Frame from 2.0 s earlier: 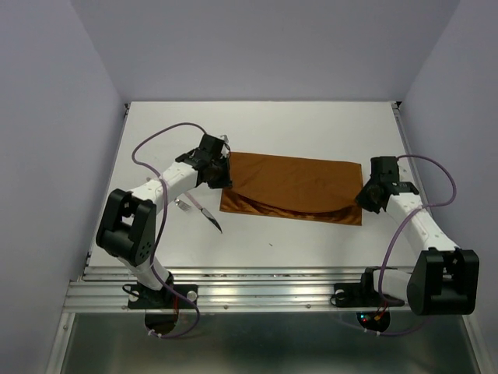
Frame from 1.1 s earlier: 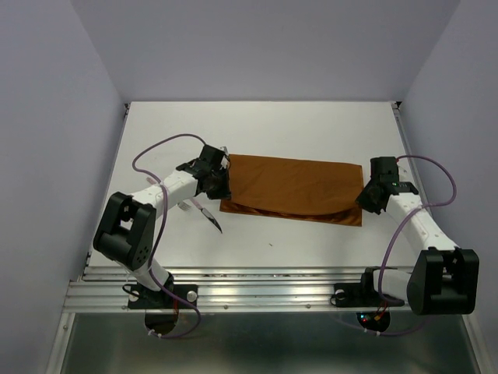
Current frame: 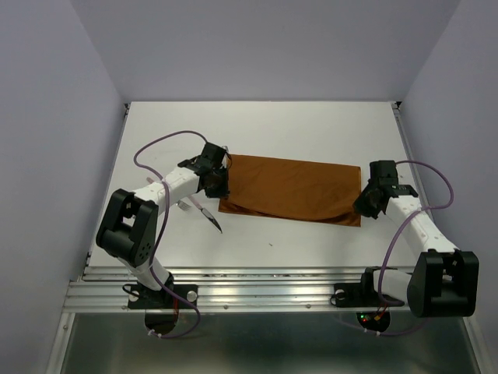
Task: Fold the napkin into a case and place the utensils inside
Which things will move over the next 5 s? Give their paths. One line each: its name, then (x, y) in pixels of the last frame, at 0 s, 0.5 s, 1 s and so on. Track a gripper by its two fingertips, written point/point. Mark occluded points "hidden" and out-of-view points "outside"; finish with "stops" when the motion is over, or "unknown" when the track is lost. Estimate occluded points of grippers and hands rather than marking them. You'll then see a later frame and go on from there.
brown cloth napkin: (291, 190) (291, 190) (291, 190) (291, 191) (289, 201) (289, 201) (289, 201) (289, 201) (289, 201) (287, 200) (285, 199)
robot's left gripper: (227, 196)/(227, 196) (221, 191)/(236, 190) (234, 189)/(242, 188) (235, 194)/(243, 194) (229, 208)/(238, 207) (265, 172)/(274, 172) (277, 175)/(284, 173) (274, 178)/(280, 176) (274, 178)/(280, 177) (272, 177)/(279, 176) (249, 170)/(256, 168)
robot's right gripper: (357, 210)/(357, 211) (355, 205)/(365, 212) (351, 205)/(351, 205) (352, 214)/(352, 214) (354, 218)/(354, 219) (305, 173)/(306, 173) (290, 171)/(290, 171) (295, 173)/(295, 173) (331, 175)/(331, 175) (352, 177)/(352, 177) (351, 177)/(351, 177)

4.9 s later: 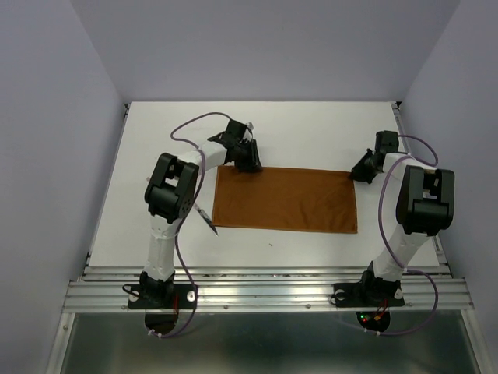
robot's left gripper: (254, 170)/(261, 169) (227, 170)/(234, 167) (221, 168)/(228, 166) (220, 160)/(228, 158) (207, 192)/(220, 188) (210, 197)/(220, 194) (216, 196)/(224, 195) (223, 192)/(223, 192) (227, 188)/(227, 188) (227, 189)/(227, 189) (225, 184)/(225, 184)
robot's right gripper: (351, 177)/(351, 177) (351, 177)/(351, 177) (350, 176)/(350, 176) (355, 163)/(355, 163) (353, 181)/(354, 182) (352, 186)/(353, 187) (353, 187)/(354, 188) (353, 189)/(354, 190) (355, 193)/(356, 194) (356, 198)/(358, 199) (355, 203)/(361, 208)

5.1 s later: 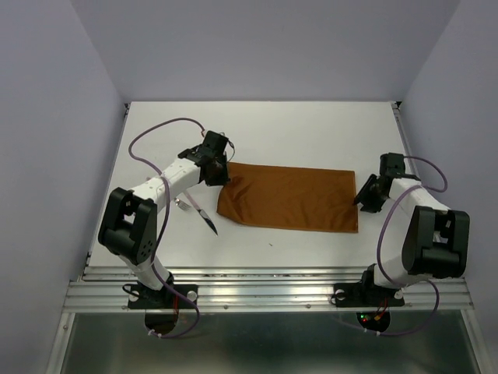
brown cloth napkin: (288, 197) (282, 196) stops
robot's left gripper: (224, 183)/(224, 183) (222, 177)/(222, 177) (229, 167)/(229, 167) (261, 171)/(261, 171) (283, 178)/(283, 178) (295, 183)/(295, 183) (299, 183)/(299, 183) (304, 183)/(304, 183) (305, 186)/(305, 186) (307, 188)/(307, 188) (308, 189)/(308, 189)
robot's right gripper: (354, 204)/(360, 208) (347, 204)/(352, 207) (333, 204)/(334, 205) (316, 202)/(316, 202) (310, 202)/(310, 202) stops

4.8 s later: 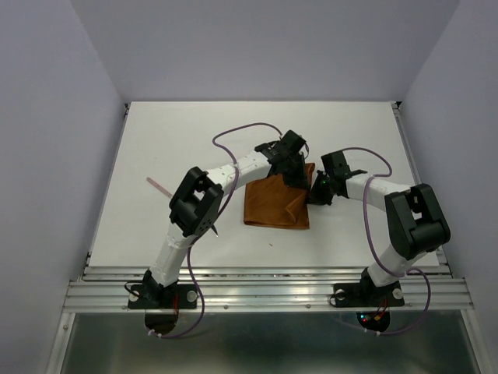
robot's left gripper: (308, 188)/(308, 188) (307, 189)/(307, 189) (307, 189)/(307, 189) (308, 189)/(308, 189) (308, 189)/(308, 189) (307, 189)/(307, 189) (310, 184)/(310, 184) (310, 184)/(310, 184) (301, 181)/(312, 178) (257, 191)/(275, 187) (242, 213)/(258, 210)
robot's right gripper: (307, 201)/(307, 201) (319, 196)/(320, 197) (314, 205)/(316, 206) (309, 204)/(310, 205) (308, 204)/(309, 204) (308, 204)/(309, 204) (308, 204)/(309, 204) (309, 204)/(309, 204) (316, 202)/(318, 203) (319, 204)/(324, 207) (314, 218)/(322, 221)

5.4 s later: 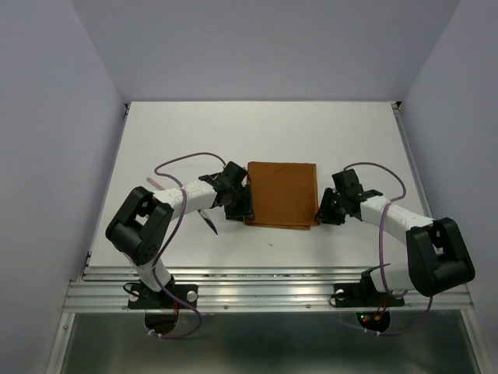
brown cloth napkin: (282, 196) (282, 196) (283, 196) (287, 202) (286, 203) stops
robot's left gripper: (243, 219)/(254, 217) (252, 219)/(252, 219) (252, 219)/(252, 219) (253, 221)/(253, 221) (251, 222)/(251, 222) (239, 226)/(259, 219) (256, 183)/(256, 183) (254, 186)/(254, 186) (261, 167)/(261, 167) (260, 175)/(260, 175) (262, 190)/(262, 190)
robot's right gripper: (313, 219)/(319, 221) (314, 222)/(314, 222) (315, 216)/(315, 216) (317, 233)/(317, 233) (315, 228)/(323, 231) (312, 195)/(317, 197) (304, 181)/(304, 181) (306, 179)/(306, 179) (311, 171)/(311, 171) (314, 174)/(314, 174) (316, 195)/(316, 195)

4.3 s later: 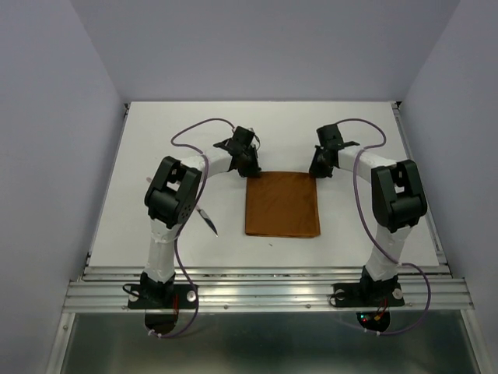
robot's left gripper: (260, 175)/(260, 175) (262, 174)/(262, 174) (250, 226)/(250, 226) (252, 231)/(252, 231) (254, 228)/(254, 228) (251, 232)/(251, 232) (250, 223)/(250, 223) (246, 216)/(246, 216) stops
robot's right gripper: (313, 176)/(313, 176) (319, 181)/(319, 181) (311, 212)/(311, 212) (309, 219)/(309, 219) (316, 222)/(316, 222) (318, 232)/(318, 232) (320, 229)/(325, 231) (315, 237)/(319, 240) (316, 236)/(319, 238) (318, 234)/(318, 234) (308, 214)/(308, 214)

